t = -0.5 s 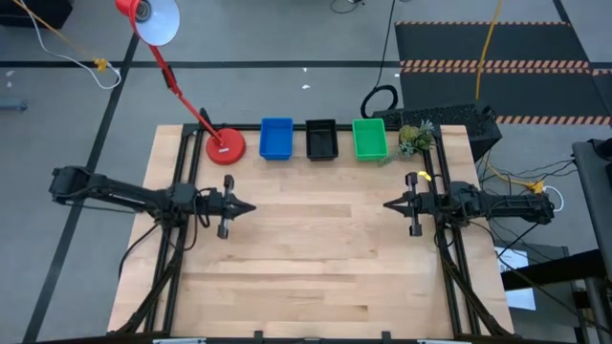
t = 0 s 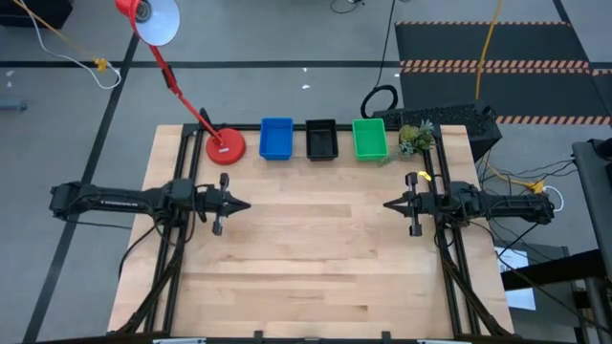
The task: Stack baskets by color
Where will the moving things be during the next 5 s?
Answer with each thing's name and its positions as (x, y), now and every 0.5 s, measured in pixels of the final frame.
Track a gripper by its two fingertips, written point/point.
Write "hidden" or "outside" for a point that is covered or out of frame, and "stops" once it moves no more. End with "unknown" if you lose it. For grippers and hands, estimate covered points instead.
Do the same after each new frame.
robot's left gripper: (251, 207)/(251, 207) (246, 203)/(246, 204) (240, 196)/(240, 196) stops

